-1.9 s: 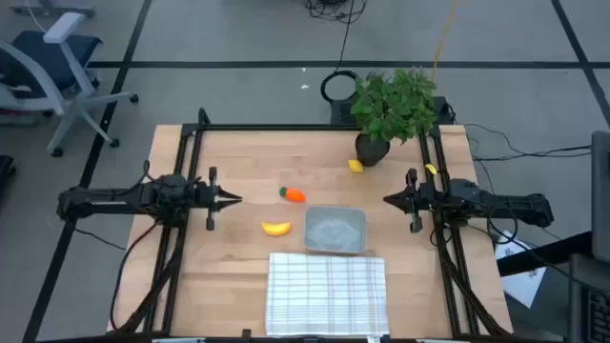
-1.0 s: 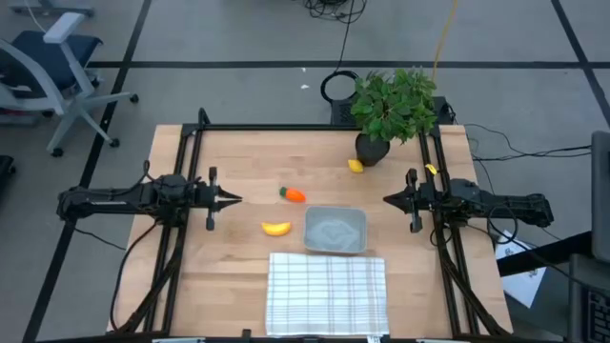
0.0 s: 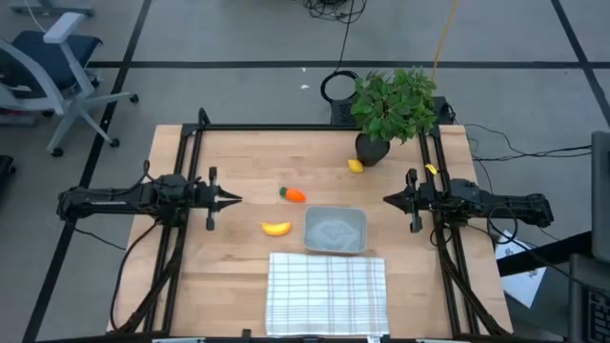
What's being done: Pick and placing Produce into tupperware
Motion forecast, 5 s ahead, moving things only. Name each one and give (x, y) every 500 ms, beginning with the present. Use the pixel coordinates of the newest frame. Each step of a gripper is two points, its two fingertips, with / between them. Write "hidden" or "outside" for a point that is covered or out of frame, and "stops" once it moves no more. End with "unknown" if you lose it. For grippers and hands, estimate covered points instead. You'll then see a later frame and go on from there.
robot's left gripper: (242, 199)/(242, 201) (242, 199)/(242, 201) (242, 199)/(242, 201) (242, 199)/(242, 201) (242, 199)/(242, 201) (242, 199)/(242, 201) (243, 197)/(243, 199) (241, 191)/(241, 193) (240, 181)/(241, 183) (244, 169)/(244, 171) (264, 168)/(265, 170)

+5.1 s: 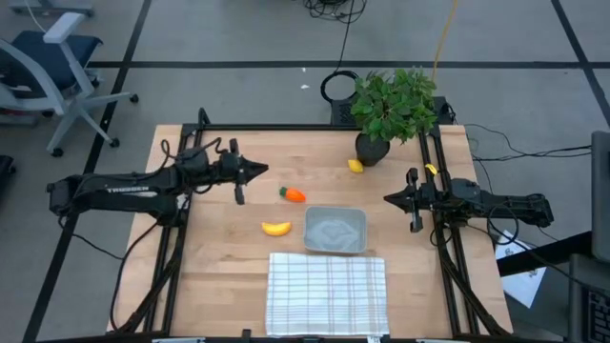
robot's left gripper: (269, 166)/(269, 168) (285, 162)/(285, 164) (293, 163)/(293, 164) (292, 164)/(292, 166) (294, 170)/(294, 176) (296, 171)/(294, 192) (295, 177)/(293, 198) (295, 184)/(293, 204) (297, 188)/(292, 208) (297, 189)/(292, 209) (296, 193)/(293, 204)

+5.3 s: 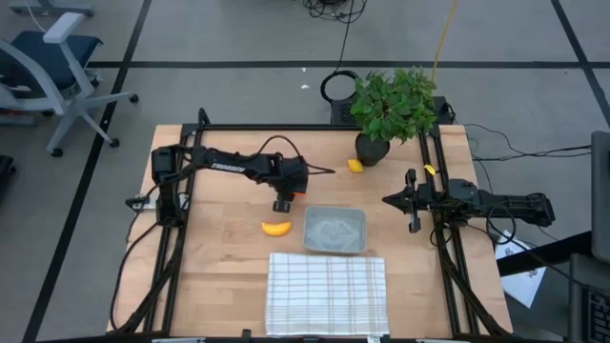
orange toy carrot: (294, 191) (298, 185) (312, 188) (322, 200) (331, 206) (336, 218) (336, 224) (333, 232) stops
robot's left gripper: (295, 187)/(294, 195) (300, 182)/(298, 190) (316, 186)/(314, 196) (326, 200)/(323, 211) (334, 200)/(332, 212) (340, 214)/(339, 226) (339, 220)/(338, 231) (335, 229)/(335, 239) stops

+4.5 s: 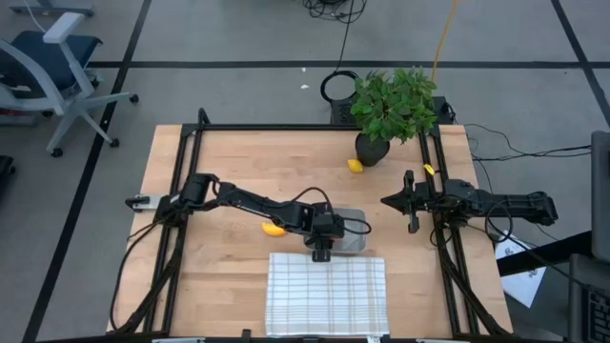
robot's left gripper: (334, 229)/(333, 240) (333, 231)/(332, 241) (332, 229)/(332, 239) (333, 228)/(332, 242) (333, 219)/(331, 233) (309, 202)/(309, 203) (296, 203)/(296, 203) (300, 209)/(300, 209) (304, 215)/(304, 215) (305, 223)/(305, 223) (306, 228)/(306, 228)
robot's right gripper: (382, 199)/(382, 199) (382, 199)/(382, 199) (381, 200)/(381, 200) (381, 200)/(381, 200) (381, 200)/(381, 200) (381, 202)/(381, 202) (381, 206)/(381, 206) (378, 222)/(378, 222) (376, 231)/(376, 231) (371, 230)/(371, 230) (368, 227)/(368, 227)

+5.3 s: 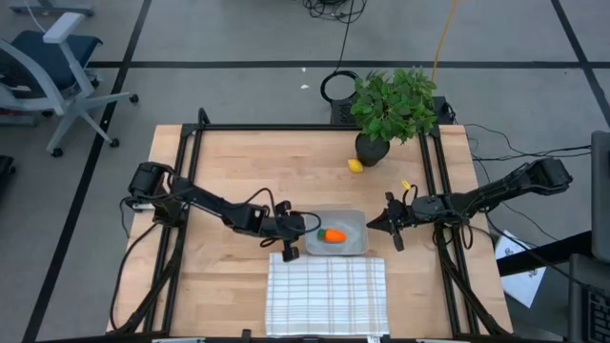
robot's left gripper: (307, 232)/(307, 232) (306, 228)/(306, 228) (306, 232)/(306, 232) (303, 230)/(303, 230) (295, 219)/(295, 219) (288, 195)/(288, 195) (284, 198)/(284, 198) (285, 210)/(285, 210) (261, 206)/(261, 206) (256, 207)/(256, 207) (256, 211)/(256, 211)
robot's right gripper: (367, 226)/(367, 226) (367, 226)/(367, 226) (366, 224)/(366, 224) (367, 225)/(367, 225) (368, 225)/(368, 225) (371, 223)/(371, 223) (372, 222)/(372, 222) (375, 220)/(375, 220) (377, 217)/(377, 217) stops

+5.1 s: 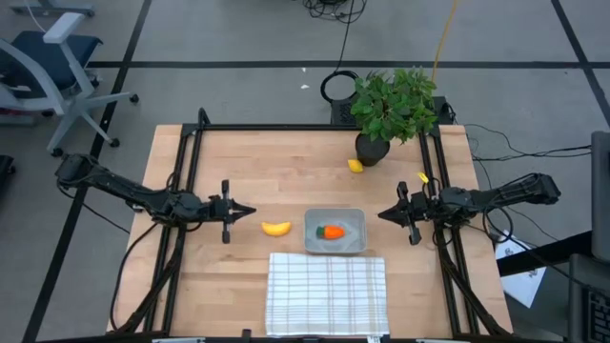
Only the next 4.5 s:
robot's left gripper: (256, 211)/(256, 211) (256, 211)/(256, 212) (256, 210)/(256, 212) (256, 211)/(256, 211) (256, 211)/(257, 211) (257, 208)/(257, 208) (260, 203)/(261, 211) (269, 201)/(270, 215) (277, 203)/(277, 217) (271, 208)/(271, 222)

